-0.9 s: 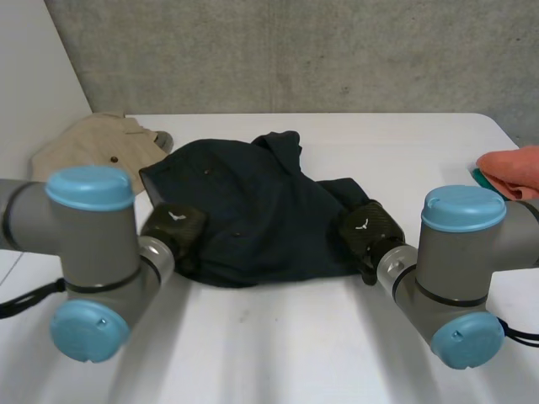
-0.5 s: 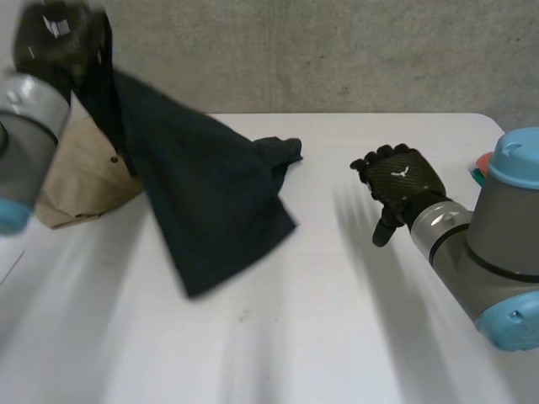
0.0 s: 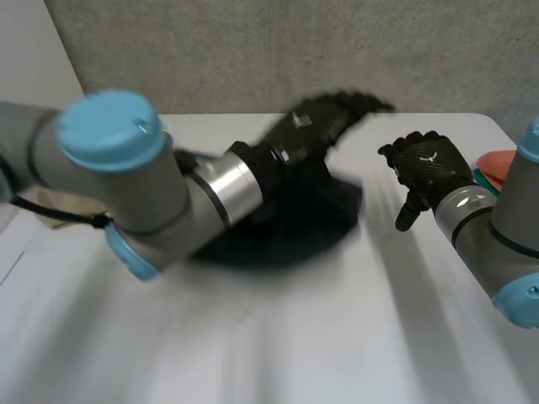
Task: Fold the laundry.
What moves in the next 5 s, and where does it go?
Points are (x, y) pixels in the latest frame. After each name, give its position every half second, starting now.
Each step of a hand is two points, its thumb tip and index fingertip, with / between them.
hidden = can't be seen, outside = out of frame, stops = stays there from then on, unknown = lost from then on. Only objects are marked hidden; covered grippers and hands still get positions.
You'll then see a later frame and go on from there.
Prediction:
dark navy shorts: (265, 206) (248, 257) (244, 257) (244, 257) (277, 218) (276, 227) (274, 236) (277, 230) (281, 229) (283, 223) (286, 226)
left robot hand: (330, 153)/(394, 108) (202, 310)/(237, 227) (160, 288)/(177, 210) (205, 189)/(222, 150) (303, 93)/(326, 49) (237, 214)/(265, 162) (171, 335)/(205, 276) (176, 286)/(199, 246) (191, 311)/(211, 257) (215, 337)/(229, 271) (206, 286)/(216, 252)
right robot hand: (402, 226)/(380, 152) (372, 284)/(328, 222) (367, 317)/(328, 244) (387, 288)/(340, 222) (418, 260)/(384, 193) (405, 290)/(366, 229) (392, 320)/(347, 266) (392, 277)/(362, 238) (391, 246)/(364, 209) (380, 225)/(343, 181) (371, 223)/(334, 181)

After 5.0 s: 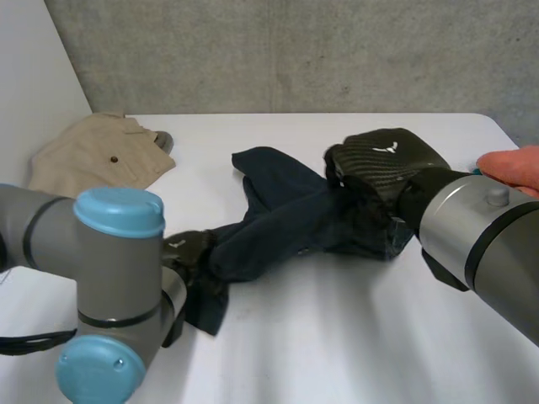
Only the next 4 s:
dark navy shorts: (286, 226) (291, 244) (274, 38) (282, 175) (286, 255) (286, 254) (282, 255) stops
left robot hand: (206, 286)/(216, 252) (179, 252)/(200, 219) outside outside (175, 308)/(204, 260) (203, 212)/(225, 171) (198, 207)/(216, 179) (178, 248)/(207, 190) (184, 350)/(215, 299)
right robot hand: (371, 223)/(334, 181) (406, 276)/(373, 246) outside outside (424, 314)/(388, 278) (419, 305)/(384, 267) (411, 307)/(376, 269) (410, 306)/(375, 266) (411, 302)/(378, 261)

